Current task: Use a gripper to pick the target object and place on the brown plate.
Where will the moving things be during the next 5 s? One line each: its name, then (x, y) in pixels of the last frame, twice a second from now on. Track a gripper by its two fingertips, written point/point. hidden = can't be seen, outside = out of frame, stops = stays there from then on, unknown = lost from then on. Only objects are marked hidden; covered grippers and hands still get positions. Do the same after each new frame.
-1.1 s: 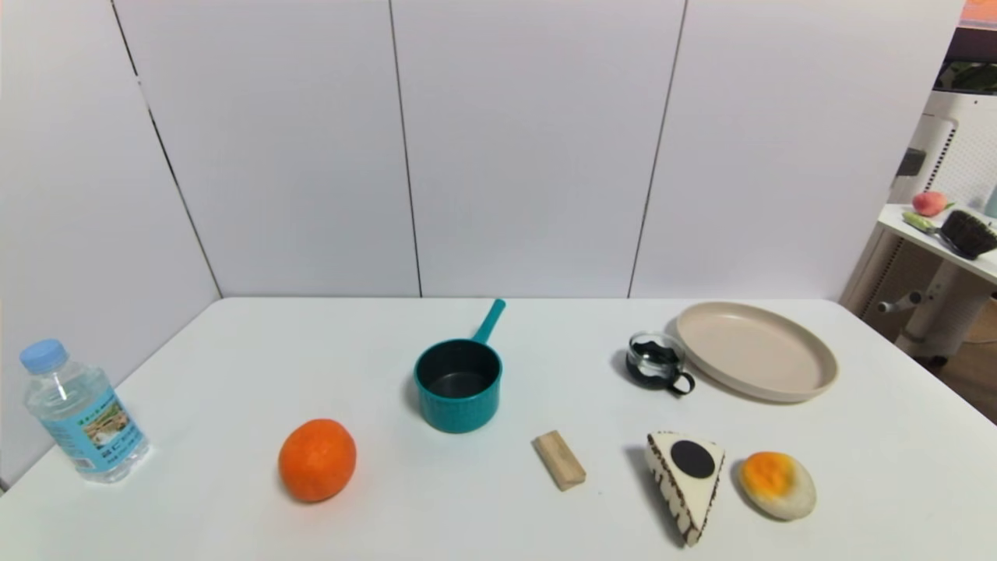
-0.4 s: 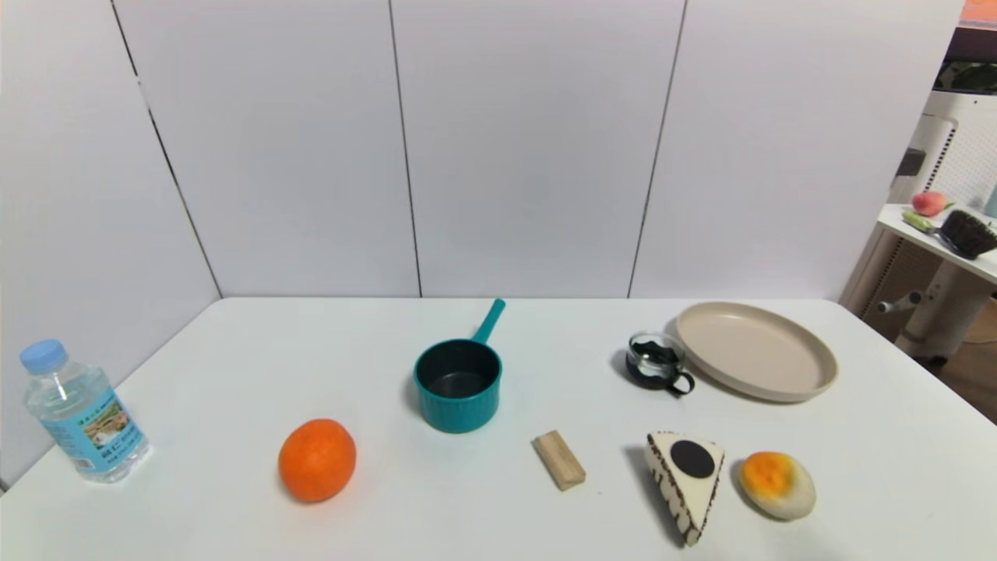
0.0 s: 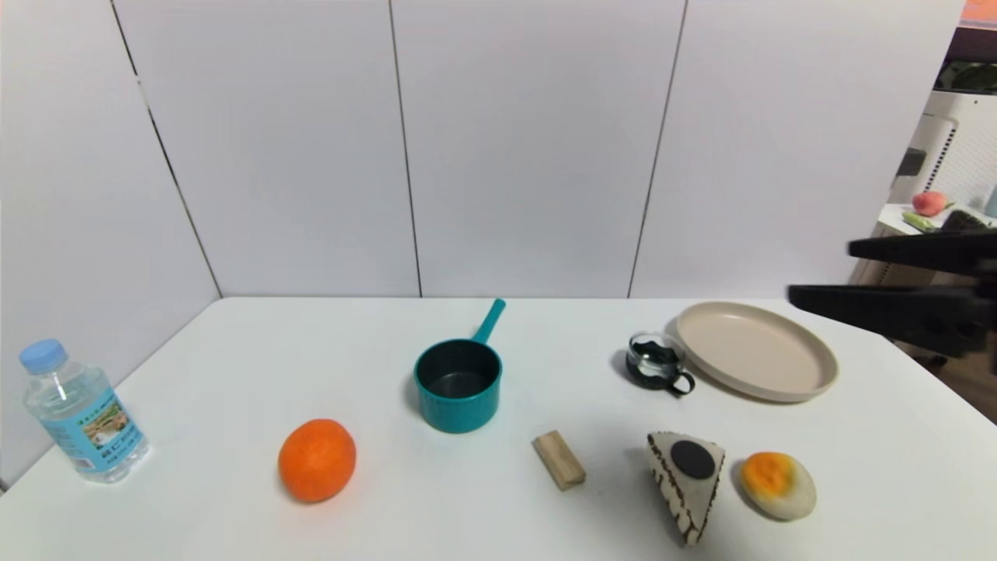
teal saucepan: (460, 379) (460, 379) (460, 379) (460, 379) (467, 386) (477, 387) (515, 332) (633, 257) (751, 296) (750, 328) (748, 340)
black robot gripper: (788, 295)/(849, 248) (531, 317)/(595, 275) (468, 350)/(529, 315) (463, 373)/(519, 342) (471, 380)/(507, 359) (484, 375)/(499, 363) (525, 316)/(538, 306) (644, 244)/(657, 237) (757, 282)/(770, 276) (755, 311)/(770, 304) (770, 311)/(806, 303)

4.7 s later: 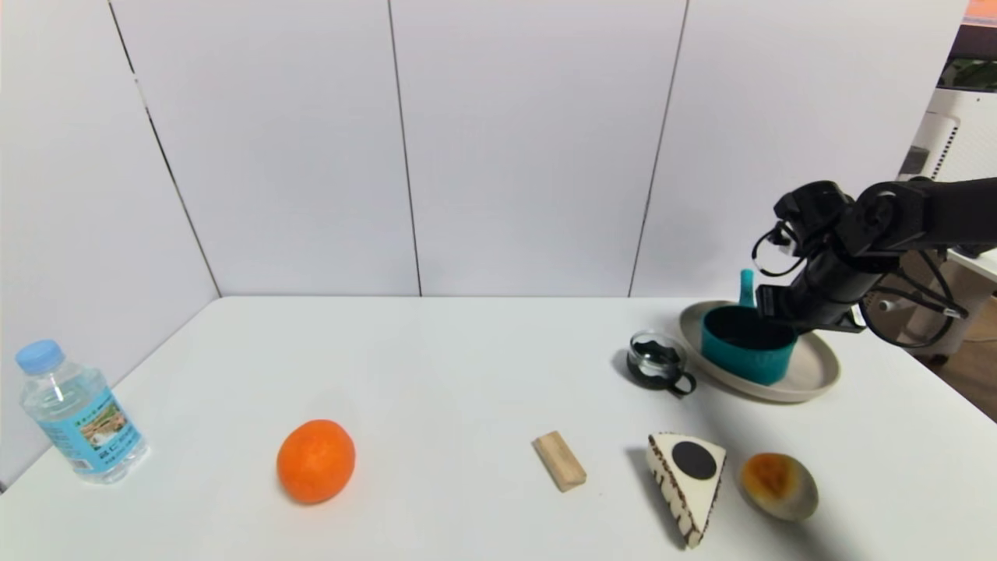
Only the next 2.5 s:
black robot gripper: (754, 321)/(770, 313) (777, 306)/(824, 298) outside outside outside outside

